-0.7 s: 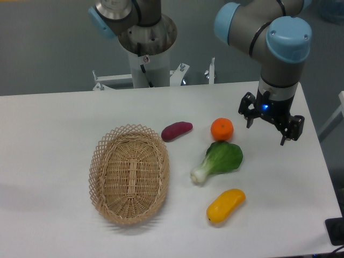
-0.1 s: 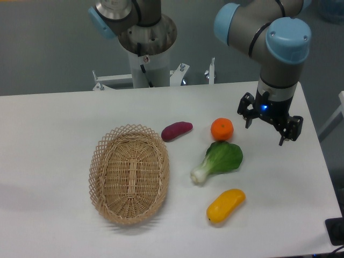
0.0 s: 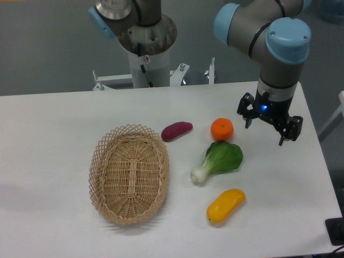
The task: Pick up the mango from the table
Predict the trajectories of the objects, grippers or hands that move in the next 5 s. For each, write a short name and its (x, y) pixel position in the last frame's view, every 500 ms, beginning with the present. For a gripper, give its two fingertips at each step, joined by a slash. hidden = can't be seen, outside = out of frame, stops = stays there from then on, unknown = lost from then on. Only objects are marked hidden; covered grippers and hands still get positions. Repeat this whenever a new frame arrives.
yellow mango: (226, 205) (226, 205) (226, 205) (226, 205) (226, 205) (226, 205) (226, 205) (224, 205) (228, 203) (236, 199) (240, 171)
gripper: (280, 142)/(249, 127) (275, 152)/(245, 136) (261, 185)/(232, 169) (249, 209)/(222, 192) (240, 209)/(214, 192) (234, 212)/(209, 195) (232, 212)/(208, 196) (230, 212)/(213, 200) (229, 210)/(216, 202) (243, 205)/(229, 197) (247, 176)/(231, 168)

